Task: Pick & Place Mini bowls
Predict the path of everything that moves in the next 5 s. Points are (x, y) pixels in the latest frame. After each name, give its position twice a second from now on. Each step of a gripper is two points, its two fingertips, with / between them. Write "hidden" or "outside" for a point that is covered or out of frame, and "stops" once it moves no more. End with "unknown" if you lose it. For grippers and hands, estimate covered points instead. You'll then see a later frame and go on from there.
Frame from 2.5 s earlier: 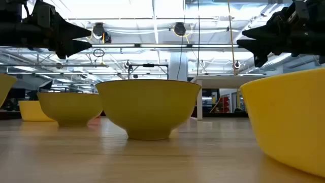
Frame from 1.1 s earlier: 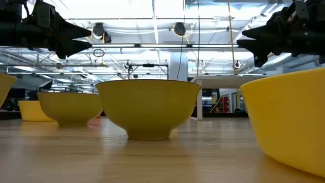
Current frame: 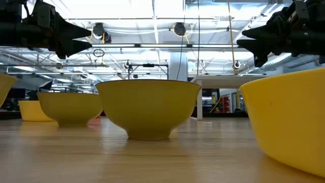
robot's right gripper: (243, 34)/(239, 42) (243, 35)/(239, 42) (243, 35)/(239, 42) (243, 34)/(239, 42) (243, 35)/(239, 42) (243, 28)/(239, 36) (244, 23)/(240, 31) (240, 18)/(236, 27) (229, 47)/(229, 53) (262, 64)/(262, 69) (306, 75)/(306, 82)

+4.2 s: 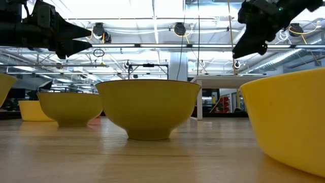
yellow flat-bottomed mini bowl: hidden hidden hidden hidden hidden hidden hidden (236, 45) (245, 57) (252, 67) (255, 72)
robot's right gripper: (234, 52)/(235, 56) (292, 75)/(293, 79) (308, 77)/(305, 84) (298, 102)/(294, 105) (298, 116)/(295, 116) (296, 109)/(296, 109) (265, 52)/(265, 52) outside (234, 38)/(234, 38) (247, 66)/(247, 66) (250, 71)/(250, 71)

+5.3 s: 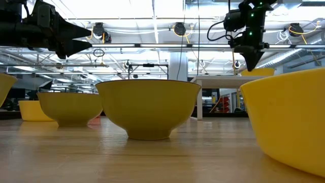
yellow flat-bottomed mini bowl: hidden hidden hidden hidden hidden hidden hidden hidden hidden (176, 40) (229, 40)
robot's right gripper: (250, 70)/(251, 69) (236, 41)/(239, 43) (207, 6)/(205, 15) (190, 40)/(187, 43) (167, 82)/(166, 81) (163, 103)/(163, 101) (167, 107)/(168, 106) (172, 112)/(173, 111) (167, 103)/(167, 103) (178, 26)/(178, 26) (228, 29)/(228, 29)

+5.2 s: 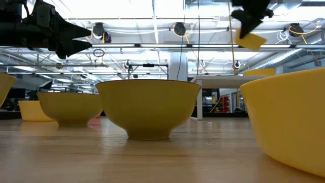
yellow flat-bottomed mini bowl: (259, 75) (259, 75) (259, 75) (254, 75) (252, 74) (252, 74) (252, 74) (252, 74) hidden hidden hidden
yellow flat-bottomed mini bowl: (250, 40) (261, 60) (259, 70) (254, 71) (252, 72) (252, 73) (252, 73) (252, 73) hidden hidden hidden
yellow flat-bottomed mini bowl: (303, 121) (303, 121) (303, 121) (303, 121) (303, 121) (303, 121) (303, 121) (303, 121) (303, 121) (292, 94) (279, 60)
robot's right gripper: (242, 39)/(242, 39) (251, 60)/(251, 60) (251, 70)/(251, 70) (244, 71)/(244, 71) (243, 69)/(245, 68) (235, 47)/(238, 48) (216, 36)/(215, 44) (255, 63)/(245, 73) (297, 66)/(274, 83) (304, 117)/(279, 124) (271, 120)/(270, 120)

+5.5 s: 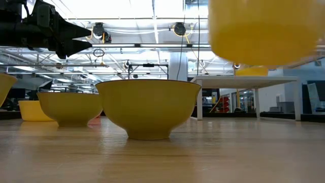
yellow flat-bottomed mini bowl: (266, 26) (218, 30) (232, 45) (237, 52) (238, 59) (241, 62) (244, 61) (247, 61) (248, 63) (249, 67) (249, 70)
robot's right gripper: (223, 46)/(222, 46) (214, 41)/(214, 41) (240, 47)/(240, 47) (245, 46)/(245, 46) (249, 55)/(250, 55) (249, 52)/(250, 52) (253, 54)/(253, 54) (256, 55)/(256, 55) (256, 55)/(257, 55) (254, 56)/(258, 54) (220, 42)/(224, 44)

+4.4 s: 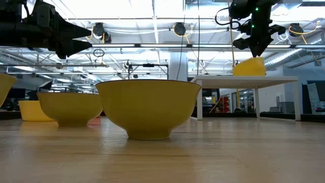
robot's left gripper: (93, 44)/(91, 32) (93, 44)/(91, 32) (93, 44)/(91, 32) (93, 43)/(91, 30) (92, 35)/(89, 15) (92, 34)/(88, 14) (92, 32)/(87, 10) (95, 44)/(95, 25) (86, 69)/(93, 55) (42, 91)/(48, 85) (36, 107)/(36, 110)
robot's right gripper: (255, 56)/(258, 54) (232, 47)/(236, 47) (195, 19)/(195, 24) (194, 16)/(192, 21) (201, 14)/(199, 19) (201, 11)/(199, 16) (201, 11)/(199, 16) (201, 11)/(199, 16) (201, 13)/(199, 19) stops

